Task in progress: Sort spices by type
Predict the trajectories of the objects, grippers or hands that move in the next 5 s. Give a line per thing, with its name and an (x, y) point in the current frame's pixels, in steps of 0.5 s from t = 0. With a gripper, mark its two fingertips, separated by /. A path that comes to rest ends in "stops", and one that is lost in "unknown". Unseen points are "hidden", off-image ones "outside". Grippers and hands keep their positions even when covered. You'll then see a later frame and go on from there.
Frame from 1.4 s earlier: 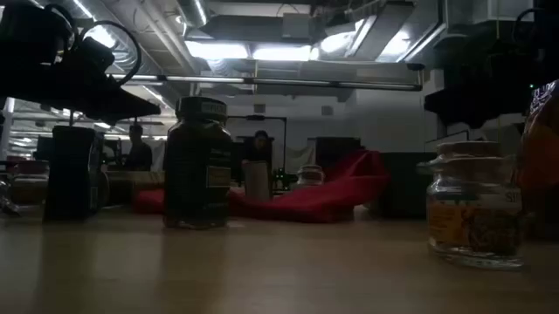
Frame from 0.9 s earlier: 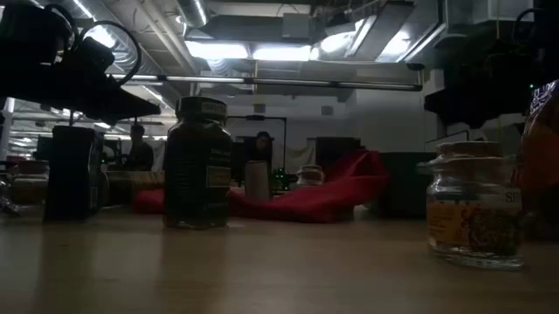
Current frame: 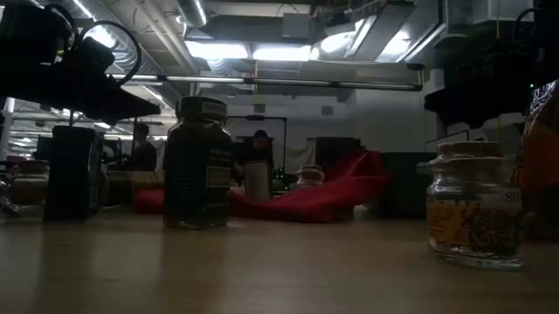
robot's left gripper: (157, 113)/(157, 113) (157, 114)/(157, 113) (158, 113)/(157, 113) (161, 103)/(161, 99) (165, 69)/(162, 52) (184, 77)/(186, 63) (147, 135)/(152, 127) (140, 165)/(144, 162) (138, 167)/(148, 163) (126, 178)/(138, 172) (124, 192)/(136, 186)

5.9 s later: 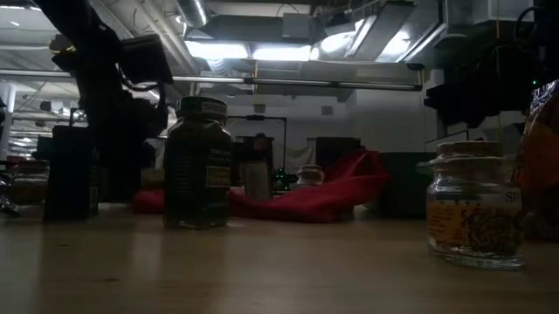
cylindrical spice jar with tan label: (134, 186) (207, 121) (252, 77) (299, 80) (323, 73) (342, 73) (343, 89) (343, 90) (342, 91) (343, 91) (353, 90)
robot's left gripper: (130, 190)/(138, 185) (202, 133)/(209, 120) (254, 93)/(259, 79) (305, 95)/(312, 77) (342, 84)/(350, 65) (342, 94)/(351, 76) (342, 109)/(351, 94) (342, 110)/(350, 95) (341, 111)/(350, 95) (341, 111)/(351, 94) (335, 116)/(348, 98)
robot's right gripper: (430, 98)/(428, 107) (431, 79)/(429, 91) (432, 68)/(428, 89) (433, 49)/(423, 79) (415, 48)/(405, 78) (393, 21)/(378, 51) (374, 42)/(361, 70) (369, 50)/(352, 81) (358, 59)/(344, 86) (356, 64)/(345, 86) (358, 66)/(351, 80)

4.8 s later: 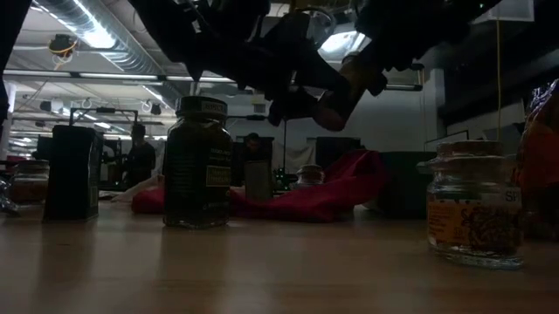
cylindrical spice jar with tan label: (343, 92) (369, 91) (412, 114) hidden hidden hidden hidden hidden hidden hidden hidden
robot's left gripper: (338, 114)/(351, 93) (331, 120)/(344, 102) (332, 120)/(344, 103) (332, 120)/(344, 103) (331, 120)/(344, 103) (332, 120)/(344, 103) (332, 120)/(344, 103) (331, 120)/(344, 103) (309, 113)/(321, 94) (249, 151)/(271, 135) (243, 166)/(269, 151)
robot's right gripper: (354, 65)/(344, 84) (373, 78)/(372, 84) (410, 113)/(418, 113) (421, 150)/(431, 151) (414, 170)/(424, 169) (414, 170)/(425, 170) (421, 171)/(434, 169) (422, 171)/(437, 168) (417, 146)/(431, 144) (400, 128)/(415, 130) (374, 119)/(387, 125)

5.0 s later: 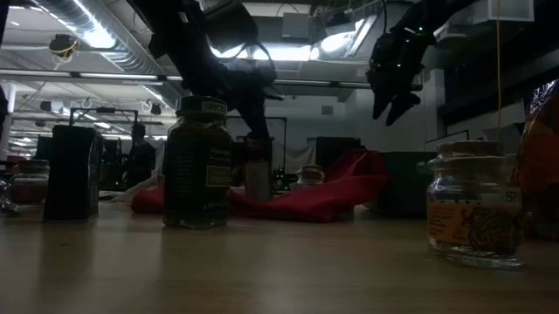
rectangular spice tin with pale side: (257, 182) (257, 182) (258, 182) (259, 182) (257, 165) (285, 99) (301, 61) (302, 58) (303, 66) (320, 94) (342, 134)
robot's left gripper: (243, 166)/(269, 151) (246, 174)/(273, 158) (246, 188)/(275, 173) (245, 193)/(261, 186) (255, 171)/(263, 166) (290, 96)/(295, 88) (307, 65)/(311, 57) (308, 63)/(312, 54) (304, 72)/(310, 60) (285, 81)/(293, 69) (280, 89)/(287, 78)
robot's right gripper: (374, 119)/(387, 125) (350, 109)/(360, 117) (333, 99)/(341, 109) (335, 93)/(337, 105) (332, 67)/(326, 90) (330, 46)/(315, 72) (316, 46)/(307, 72) (317, 53)/(312, 69) (316, 58)/(312, 68) (329, 91)/(328, 96) (353, 142)/(355, 143)

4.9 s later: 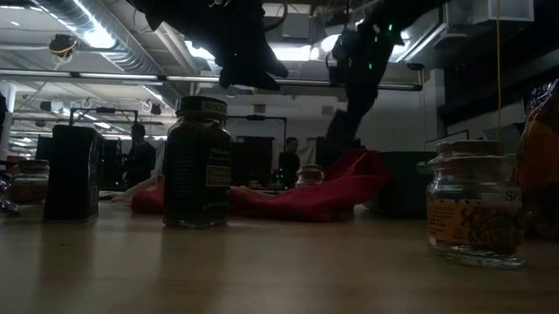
robot's left gripper: (280, 89)/(287, 78) (280, 89)/(287, 78) (280, 89)/(287, 78) (280, 89)/(287, 78) (280, 89)/(287, 78) (280, 89)/(287, 78) (265, 89)/(271, 78) (183, 97)/(168, 89) (135, 94)/(98, 85) (113, 102)/(63, 96) (111, 139)/(59, 139)
robot's right gripper: (349, 131)/(351, 133) (356, 172)/(359, 172) (357, 181)/(359, 181) (361, 182)/(364, 181) (375, 184)/(377, 182) (375, 176)/(377, 174) (378, 150)/(380, 150) (362, 137)/(364, 140) (347, 129)/(346, 133) (345, 121)/(342, 126) (345, 115)/(339, 121)

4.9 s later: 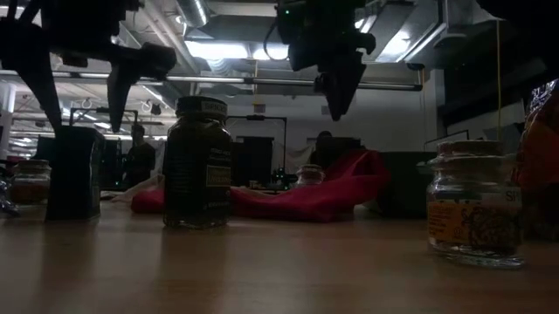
black rectangular spice tin: (75, 173) (86, 173) (115, 159) (196, 104) (288, 74) (333, 109) (341, 135) (344, 151) (345, 152) (350, 152) (353, 152)
robot's left gripper: (112, 133)/(60, 132) (105, 160)/(64, 161) (125, 157)/(103, 157) (195, 86)/(181, 82) (301, 59)/(300, 60) (332, 112)/(334, 115) (351, 137)/(353, 139) (338, 150)/(341, 151) (344, 150)/(348, 151) (350, 149)/(353, 150) (354, 148)/(356, 150)
robot's right gripper: (344, 116)/(338, 122) (360, 90)/(353, 100) (377, 60)/(367, 72) (412, 69)/(401, 79) (401, 101)/(394, 109) (394, 94)/(391, 98) (394, 95)/(392, 98) (394, 95)/(392, 98) (389, 102)/(390, 103) (373, 133)/(374, 132) (364, 139)/(363, 137)

